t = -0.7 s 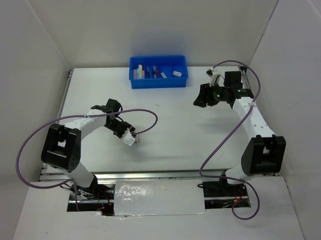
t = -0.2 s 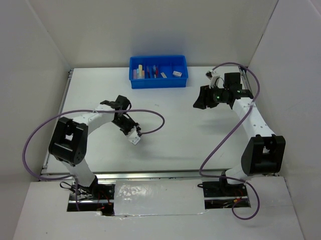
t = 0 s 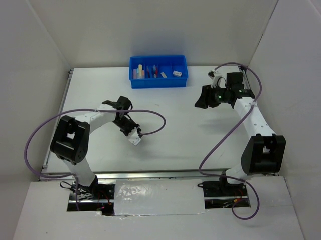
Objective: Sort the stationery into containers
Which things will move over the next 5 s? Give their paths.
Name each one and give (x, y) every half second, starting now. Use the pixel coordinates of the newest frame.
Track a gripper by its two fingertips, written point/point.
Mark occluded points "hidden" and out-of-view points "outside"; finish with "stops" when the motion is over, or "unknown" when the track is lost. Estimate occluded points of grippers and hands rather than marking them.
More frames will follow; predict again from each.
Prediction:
small pink stapler: hidden hidden (137, 138) (137, 138) (144, 125) (150, 105) (160, 120) (167, 138) (170, 150) (170, 153) (171, 153)
robot's left gripper: (139, 133)/(137, 135) (140, 132)/(136, 134) (138, 133)/(137, 135) (140, 134)/(139, 134) (149, 123)/(149, 124) (144, 107)/(145, 107) (156, 117)/(157, 117) (166, 146)/(166, 146) (166, 151)/(166, 151) stops
robot's right gripper: (195, 105)/(202, 104) (197, 105)/(203, 104) (200, 104)/(206, 103) (201, 104)/(206, 104) (201, 104)/(206, 104) (193, 99)/(201, 100) (189, 109)/(195, 98) (182, 134)/(179, 119) (177, 159)/(170, 145) (173, 158)/(167, 145) (174, 159)/(167, 149)

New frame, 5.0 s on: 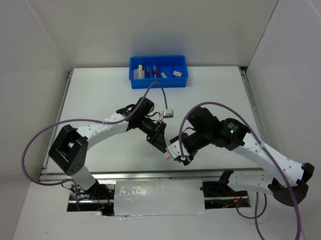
small pink stapler: (171, 154) (171, 154) (171, 155) hidden (166, 128) (168, 77) (171, 68) (174, 71) (176, 74) stops
robot's left gripper: (167, 153)/(167, 153) (168, 155)/(168, 155) (168, 155)/(168, 154) (168, 154)/(168, 154) (157, 138)/(160, 136) (113, 108)/(122, 105) (113, 113)/(124, 113) (115, 118)/(125, 116) stops
robot's right gripper: (174, 159)/(167, 149) (172, 158)/(167, 150) (171, 158)/(167, 151) (170, 158)/(168, 153) (166, 146)/(165, 141) (170, 83)/(173, 82) (174, 53)/(177, 53) (172, 67)/(176, 67) (176, 68)/(179, 68) (176, 69)/(180, 69) (173, 70)/(182, 70)

